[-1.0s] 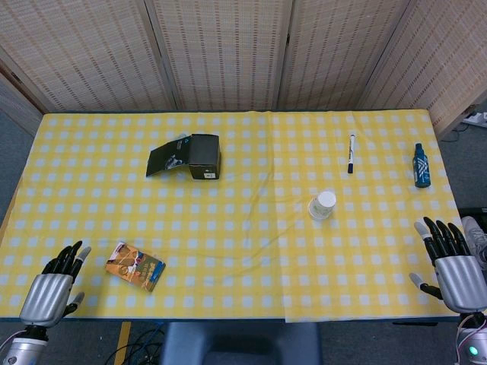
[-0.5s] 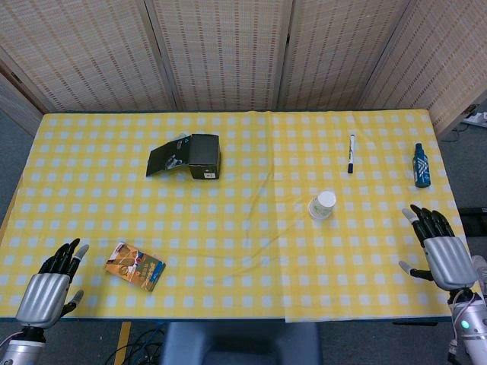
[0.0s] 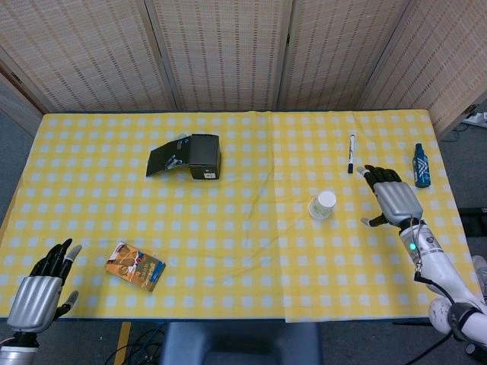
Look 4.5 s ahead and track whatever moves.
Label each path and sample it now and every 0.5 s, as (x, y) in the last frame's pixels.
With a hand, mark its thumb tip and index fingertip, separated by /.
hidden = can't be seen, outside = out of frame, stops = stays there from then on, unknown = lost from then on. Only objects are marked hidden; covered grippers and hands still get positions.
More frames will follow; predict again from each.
white paper cup: (323, 204) (323, 204) (323, 204) (323, 204) (323, 204) (323, 200) (314, 197) (293, 203) (283, 207) (283, 209)
right robot hand: (362, 220)/(358, 168) (336, 221)/(326, 174) (333, 219)/(325, 179) (332, 217)/(324, 188) (332, 214)/(325, 190) (333, 209)/(326, 186) (326, 207)/(318, 181) (305, 212)/(296, 187) (291, 215)/(284, 192) (292, 215)/(280, 172)

